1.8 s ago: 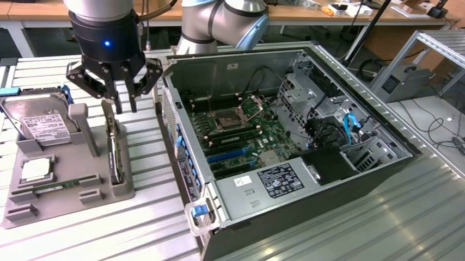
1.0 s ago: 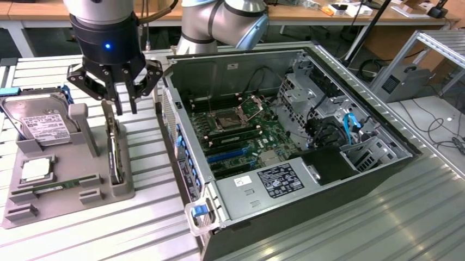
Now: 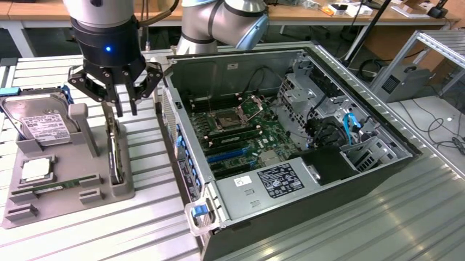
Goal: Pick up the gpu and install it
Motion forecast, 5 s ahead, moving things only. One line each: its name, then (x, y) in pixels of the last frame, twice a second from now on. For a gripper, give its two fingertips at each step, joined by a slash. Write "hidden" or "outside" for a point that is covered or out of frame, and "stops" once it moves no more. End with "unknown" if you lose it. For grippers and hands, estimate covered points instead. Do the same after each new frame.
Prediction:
black two-finger gripper: (120, 116)/(134, 115) (119, 117)/(134, 115) (118, 118)/(135, 116) (115, 118)/(138, 115) (112, 119)/(138, 116) (109, 120)/(137, 117) (106, 121)/(136, 117) (105, 122)/(135, 118) (103, 123)/(134, 119) (101, 124)/(133, 121) (100, 125)/(132, 122)

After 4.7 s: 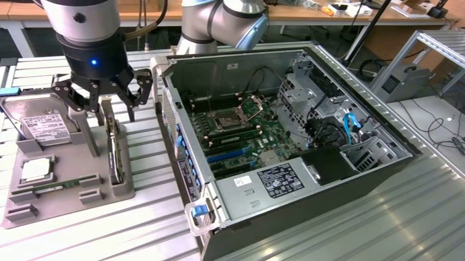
black two-finger gripper: (101, 125)/(132, 121) (100, 126)/(131, 122) (99, 128)/(130, 124) (99, 130)/(129, 126) (98, 131)/(128, 128) (98, 133)/(128, 129) (97, 134)/(127, 130) stops

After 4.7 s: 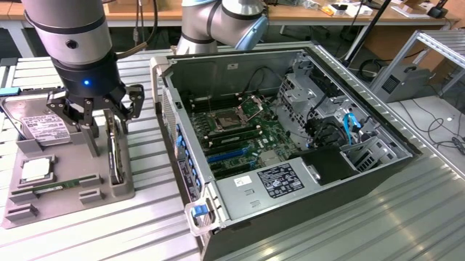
black two-finger gripper: (97, 137)/(126, 133) (97, 138)/(126, 134) (97, 139)/(126, 134) (97, 139)/(125, 135) (97, 140)/(125, 136) (96, 141)/(125, 136) (96, 142)/(125, 137) (96, 142)/(125, 138) (96, 143)/(124, 138) (96, 146)/(125, 141) (98, 148)/(126, 144)

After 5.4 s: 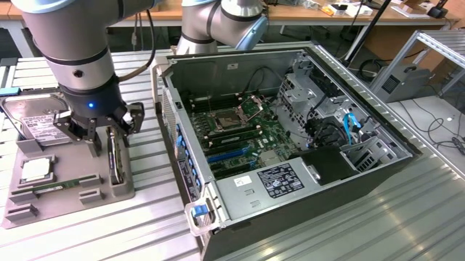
black two-finger gripper: (99, 150)/(127, 146) (100, 151)/(128, 146) (102, 151)/(127, 147) (104, 150)/(124, 147) (107, 150)/(120, 148) (108, 150)/(118, 148) (108, 149)/(118, 148) (108, 148)/(118, 147) (107, 148)/(118, 146) stops

